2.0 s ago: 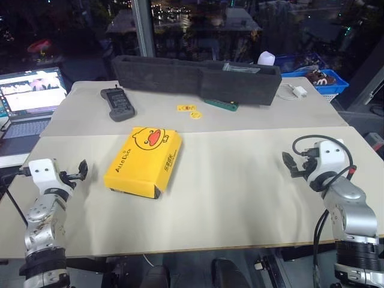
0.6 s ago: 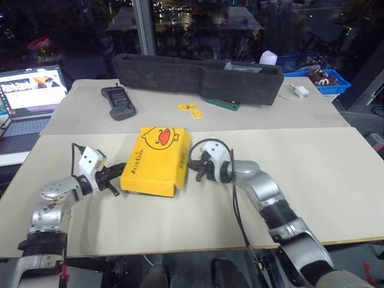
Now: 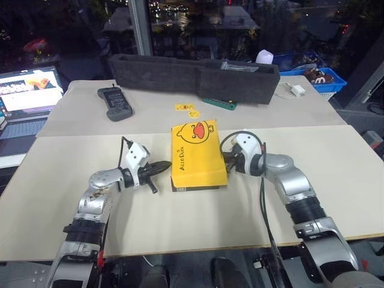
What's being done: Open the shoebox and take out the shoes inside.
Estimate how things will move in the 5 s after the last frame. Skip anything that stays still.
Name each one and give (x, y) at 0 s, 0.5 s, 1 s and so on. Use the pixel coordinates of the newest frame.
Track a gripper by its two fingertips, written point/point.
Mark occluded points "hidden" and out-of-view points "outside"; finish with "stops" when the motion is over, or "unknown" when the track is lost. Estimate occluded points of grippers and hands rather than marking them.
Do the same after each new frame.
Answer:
yellow duck shoebox: (198, 156) (200, 157) (200, 157) (200, 157) (196, 152) (170, 158) (170, 159) (169, 159) (169, 159) (167, 159) (158, 160)
green shoe with white sole: hidden hidden hidden hidden hidden (203, 154) (199, 154) (194, 154) (194, 154) (191, 154) (183, 153)
green shoe with white sole: hidden hidden hidden hidden hidden (185, 156) (181, 156) (177, 155) (177, 155) (174, 155) (164, 155)
left gripper: (171, 163)/(171, 164) (164, 168)/(164, 170) (147, 185)/(147, 187) (149, 196)/(149, 197) (154, 204)/(154, 206) (157, 206)/(157, 208) (157, 205)/(157, 207) (158, 205)/(158, 206) (159, 206)/(159, 208) (159, 208)/(159, 210) (162, 210)/(162, 212)
right gripper: (218, 156)/(218, 154) (223, 157)/(223, 155) (230, 162)/(230, 160) (223, 167)/(223, 165) (215, 151)/(215, 149) (105, 122)/(105, 120) (146, 140)/(146, 131) (187, 158)/(187, 143) (188, 163)/(189, 147) (185, 166)/(190, 151) (182, 158)/(184, 151)

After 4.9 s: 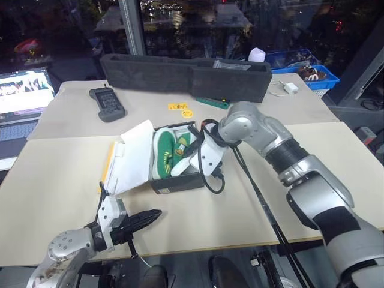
yellow duck shoebox: (158, 159) (157, 162) (161, 159) (168, 153) (172, 154) (176, 155) stops
green shoe with white sole: (183, 154) (183, 151) (184, 130) (202, 98) (236, 114) (270, 131) (275, 137) stops
green shoe with white sole: (164, 154) (166, 156) (170, 152) (179, 146) (182, 148) (186, 149) (187, 149) (187, 149) (187, 149) (185, 150) (183, 151)
left gripper: (161, 211)/(161, 212) (164, 208)/(164, 210) (165, 207)/(165, 208) (166, 205)/(166, 207) (167, 205)/(167, 206) (168, 204)/(168, 205) (168, 203)/(168, 205) (168, 204)/(168, 206) stops
right gripper: (182, 158)/(184, 152) (184, 155)/(184, 148) (186, 130)/(187, 125) (203, 101)/(206, 97) (234, 118)/(236, 114) (265, 135)/(266, 132) (253, 142)/(254, 137) (225, 143)/(225, 140) (197, 144)/(197, 142) (188, 152)/(188, 149) (181, 158)/(181, 155)

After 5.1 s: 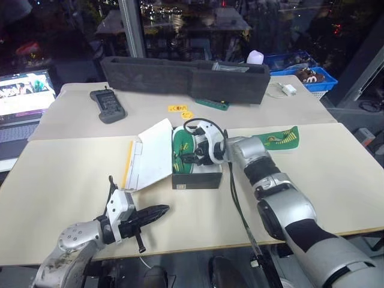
yellow duck shoebox: (176, 155) (175, 155) (181, 136) (177, 147) (173, 153) (173, 159) (179, 163) (176, 166) (176, 166) (171, 167) (168, 167)
green shoe with white sole: (183, 151) (180, 149) (187, 129) (184, 140) (178, 144) (176, 150) (187, 151) (181, 154) (181, 154) (177, 156) (176, 148)
right gripper: (180, 159)/(180, 157) (183, 152)/(183, 150) (191, 134)/(191, 131) (187, 144)/(187, 142) (182, 148)/(182, 146) (179, 153)/(179, 151) (184, 148)/(188, 145) (178, 143)/(182, 143) (178, 143)/(183, 145) (174, 147)/(178, 149) (176, 140)/(178, 140)

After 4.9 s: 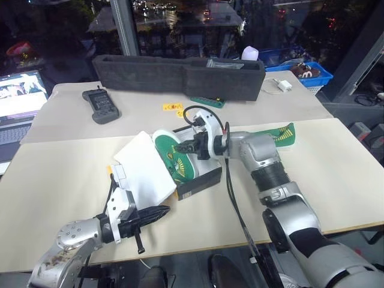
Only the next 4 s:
yellow duck shoebox: (168, 167) (170, 167) (172, 167) (172, 167) (172, 167) (172, 167) (174, 164) (170, 159) (169, 158)
green shoe with white sole: (175, 157) (181, 113) (265, 148) (271, 154) (277, 159) (277, 158) (282, 159) stops
left gripper: (170, 207)/(170, 209) (171, 206)/(171, 208) (175, 205)/(175, 206) (175, 207)/(175, 209) (175, 209)/(175, 211) (175, 211)/(175, 213) (160, 201)/(161, 203) (113, 175)/(115, 177) (84, 175)/(86, 176)
right gripper: (174, 148)/(176, 149) (185, 106)/(187, 104) (263, 138)/(264, 135) (272, 150)/(275, 148) (281, 161)/(287, 161) (274, 152)/(291, 150) (273, 145)/(289, 132) (266, 162)/(271, 158) (269, 178)/(271, 177)

